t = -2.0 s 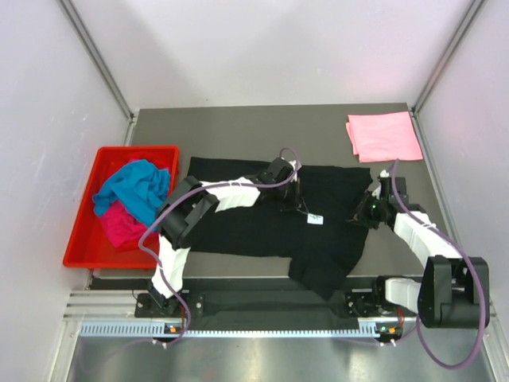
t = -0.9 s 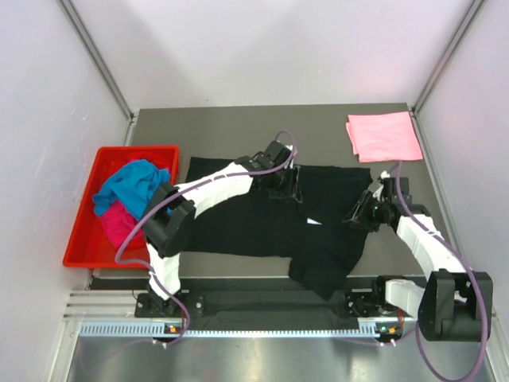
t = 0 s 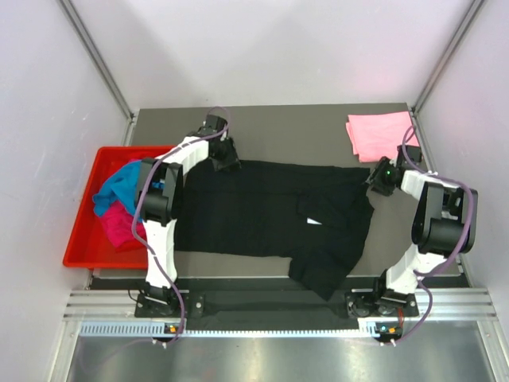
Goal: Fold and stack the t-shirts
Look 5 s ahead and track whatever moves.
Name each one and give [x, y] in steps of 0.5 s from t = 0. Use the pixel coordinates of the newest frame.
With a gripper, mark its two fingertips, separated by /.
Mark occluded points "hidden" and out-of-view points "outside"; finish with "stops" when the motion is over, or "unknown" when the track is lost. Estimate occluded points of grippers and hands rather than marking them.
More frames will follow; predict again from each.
robot's left gripper: [230, 170]/[239, 167] [224, 166]/[233, 163] [224, 162]/[234, 158] [226, 153]/[237, 150] [290, 193]/[300, 193] [298, 206]/[307, 206] [301, 208]/[310, 208] [306, 207]/[306, 207] [298, 203]/[298, 203] [287, 198]/[299, 199] [234, 163]/[246, 160]
robot's right gripper: [364, 183]/[372, 189] [365, 173]/[372, 178] [372, 177]/[372, 177] [375, 171]/[385, 178] [358, 203]/[365, 208] [341, 218]/[352, 222] [343, 220]/[356, 225] [345, 226]/[348, 228] [342, 224]/[342, 224] [344, 217]/[350, 220] [349, 206]/[354, 208]

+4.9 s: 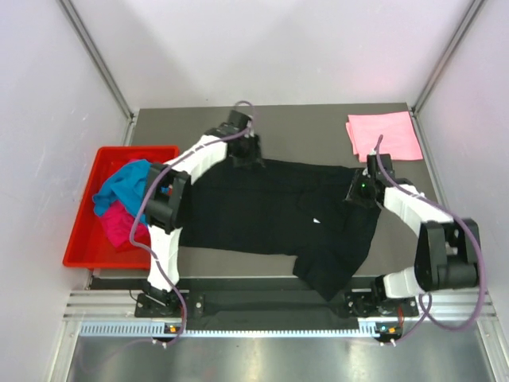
robot's left gripper: [251, 168]/[263, 166] [224, 164]/[236, 161] [218, 170]/[232, 166] [229, 212]/[242, 210] [225, 208]/[238, 206] [219, 204]/[232, 201] [193, 202]/[207, 194] [185, 218]/[194, 207] [181, 242]/[188, 232] [181, 248]/[185, 239] [183, 254]/[187, 245]
robot's right gripper: [345, 199]/[350, 201] [360, 202]/[365, 205] [317, 224]/[326, 223] [316, 282]/[325, 281] [328, 292]/[338, 293] [336, 293]/[337, 293] [332, 263]/[332, 263] [341, 245]/[341, 245] stops

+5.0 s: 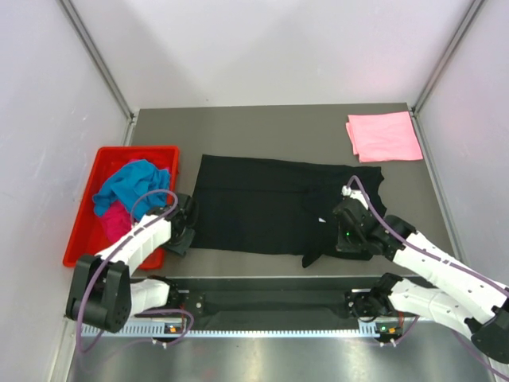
black t-shirt: [285, 207] [285, 207] [284, 207] [284, 206] [284, 206] [284, 206] [284, 205] [285, 202] [286, 199] [288, 196] [288, 195]
robot's left gripper: [183, 254]/[187, 245] [186, 246]/[186, 246] [185, 237]/[185, 237] [183, 237]/[187, 231] [183, 248]/[187, 240] [184, 252]/[187, 245] [187, 245]/[187, 245] [187, 231]/[187, 231] [189, 214]/[189, 214] [195, 195]/[195, 195] [198, 194]/[198, 194]
robot's right gripper: [339, 242]/[339, 243] [339, 243]/[339, 243] [344, 238]/[344, 238] [342, 232]/[342, 232] [343, 234]/[343, 234] [342, 235]/[342, 235] [343, 236]/[343, 236] [347, 227]/[347, 227] [353, 210]/[353, 210] [361, 197]/[361, 197] [360, 192]/[360, 192]

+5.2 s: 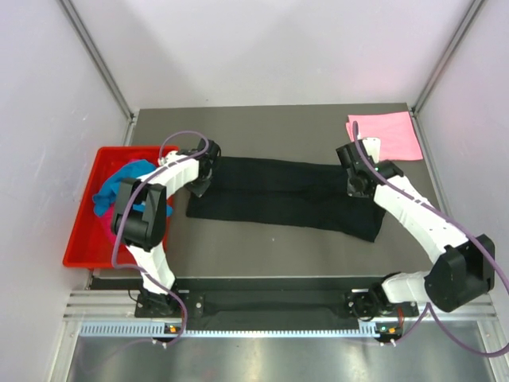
robot's left gripper: [197, 192]/[197, 192] [197, 190]/[197, 190] [196, 193]/[196, 193] [196, 189]/[196, 189] [196, 192]/[198, 189] [194, 177]/[201, 170] [200, 187]/[207, 181] [212, 190]/[219, 185] [236, 168]/[245, 163] [269, 172]/[277, 170] [287, 172]/[294, 171]
robot's right gripper: [364, 189]/[364, 190] [360, 185]/[360, 185] [360, 180]/[360, 180] [360, 180]/[360, 180] [360, 179]/[360, 179] [355, 183]/[355, 183] [359, 185]/[359, 185] [358, 180]/[358, 180] [353, 176]/[353, 176] [347, 177]/[348, 177] [344, 176]/[356, 176]

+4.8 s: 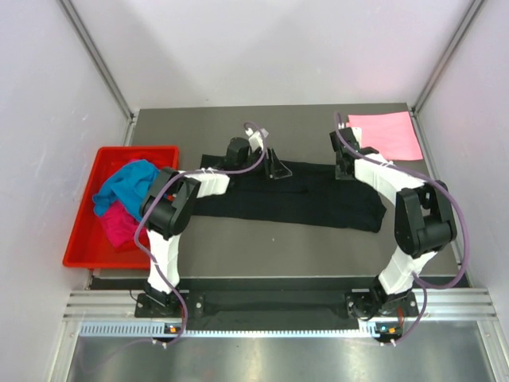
robot's left gripper: [284, 173]/[291, 173] [295, 173]/[302, 173] [305, 178]/[312, 179] [309, 178]/[310, 178] [308, 175]/[308, 175] [297, 167]/[305, 167] [255, 182]/[265, 180] [232, 199]/[241, 194] stops
robot's right gripper: [346, 175]/[353, 175] [346, 174]/[355, 175] [345, 174]/[352, 175] [350, 173]/[350, 173] [355, 166]/[355, 166] [362, 170]/[372, 175] [378, 213]/[385, 222] [385, 225]/[390, 234] [378, 226]/[381, 233] [383, 230]/[383, 230] [391, 234]/[391, 234]

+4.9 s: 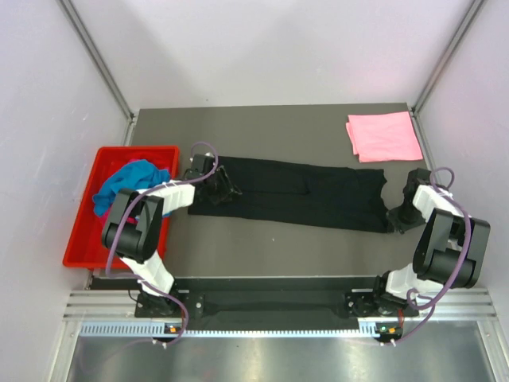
robot's left gripper: [231, 198]/[239, 193] [228, 192]/[237, 187] [220, 195]/[230, 190] [209, 196]/[219, 191] [212, 196]/[221, 191] [212, 192]/[222, 188] [216, 174]/[226, 170] [216, 178]/[225, 173] [215, 176]/[224, 171] stops
robot's right gripper: [391, 233]/[391, 233] [401, 224]/[404, 229] [374, 219]/[375, 220] [385, 229]/[386, 231] [378, 202]/[384, 208] [362, 178]/[369, 183] [353, 174]/[361, 177] [355, 179]/[359, 180] [365, 176]/[365, 176] [367, 179]/[367, 179] [368, 179]/[369, 180]

